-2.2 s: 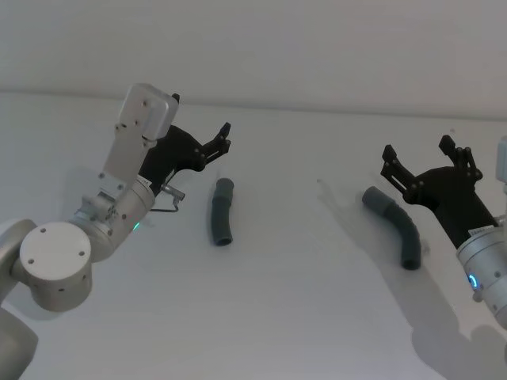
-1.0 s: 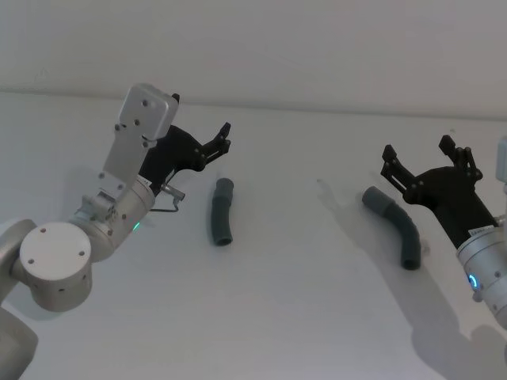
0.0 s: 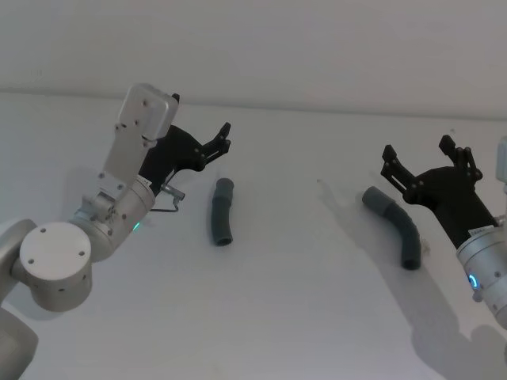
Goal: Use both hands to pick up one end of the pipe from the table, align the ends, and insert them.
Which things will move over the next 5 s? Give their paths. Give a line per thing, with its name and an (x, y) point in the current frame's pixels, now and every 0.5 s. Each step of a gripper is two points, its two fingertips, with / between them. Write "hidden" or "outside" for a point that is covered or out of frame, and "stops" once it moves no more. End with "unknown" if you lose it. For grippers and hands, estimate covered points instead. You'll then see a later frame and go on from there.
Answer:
robot's left gripper: (179, 98)/(227, 127) (186, 113)/(234, 142) (195, 151)/(243, 176) (194, 188)/(243, 209) (193, 202)/(243, 220) (195, 205)/(245, 222) (198, 205)/(247, 221) (209, 207)/(240, 217) (216, 210)/(232, 215) stops
robot's right gripper: (387, 148)/(443, 136) (387, 148)/(443, 136) (387, 148)/(443, 136) (387, 148)/(443, 136) (387, 148)/(443, 136) (387, 148)/(443, 136) (387, 148)/(443, 136) (387, 148)/(443, 136) (387, 148)/(443, 136) (386, 152)/(441, 140) (378, 188)/(432, 174)

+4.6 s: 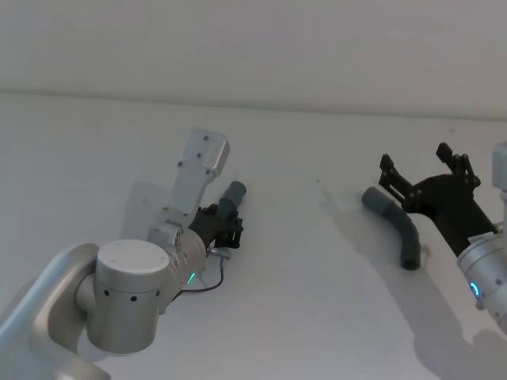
gray corrugated pipe with white connector: (227, 206) (227, 206) (227, 206) (227, 206) (227, 206) (227, 206) (227, 206) (227, 206) (227, 206) (228, 202) (234, 184)
gray corrugated pipe with wide socket: (398, 222) (398, 222) (398, 222) (398, 222) (398, 222) (398, 222) (398, 222) (396, 222) (395, 222) (395, 222) (394, 212)
robot's left gripper: (216, 210)/(232, 215) (216, 210)/(232, 215) (216, 210)/(232, 215) (216, 210)/(232, 215) (216, 210)/(232, 215) (216, 210)/(232, 215) (216, 210)/(232, 215) (216, 210)/(232, 215) (216, 210)/(232, 215) (216, 209)/(232, 214) (224, 187)/(240, 195)
robot's right gripper: (384, 159)/(439, 145) (378, 195)/(431, 181) (383, 215)/(434, 207) (387, 220)/(436, 213) (381, 221)/(429, 213) (377, 223)/(424, 215) (377, 223)/(416, 217) (388, 222)/(405, 219) (392, 222)/(401, 220) (392, 222)/(401, 221) (390, 214)/(399, 211)

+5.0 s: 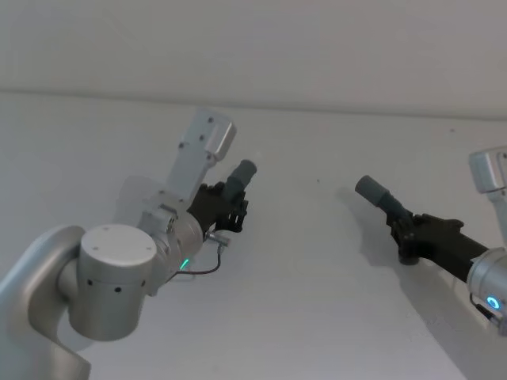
gray corrugated pipe with white connector: (234, 184) (244, 175) (246, 182) (251, 191) (256, 201) (261, 210) (271, 211) (276, 215) (279, 218) (280, 220) (279, 229)
gray corrugated pipe with wide socket: (394, 212) (398, 208) (396, 218) (396, 225) (395, 232) (394, 239) (392, 238) (391, 237) (387, 234) (383, 231) (382, 232)
robot's left gripper: (224, 187)/(240, 195) (233, 175)/(247, 187) (231, 182)/(244, 196) (244, 185)/(254, 202) (247, 201)/(253, 218) (246, 205)/(252, 223) (256, 206)/(262, 224) (260, 211)/(266, 229) (264, 214)/(270, 232) (265, 218)/(271, 235) (267, 227)/(272, 245)
robot's right gripper: (390, 214)/(399, 211) (399, 213)/(406, 208) (396, 224)/(401, 218) (392, 242)/(395, 234) (393, 244)/(396, 235) (394, 244)/(397, 235) (392, 243)/(395, 235) (391, 242)/(394, 234) (388, 239)/(390, 231) (382, 238)/(385, 229) (379, 237)/(381, 229)

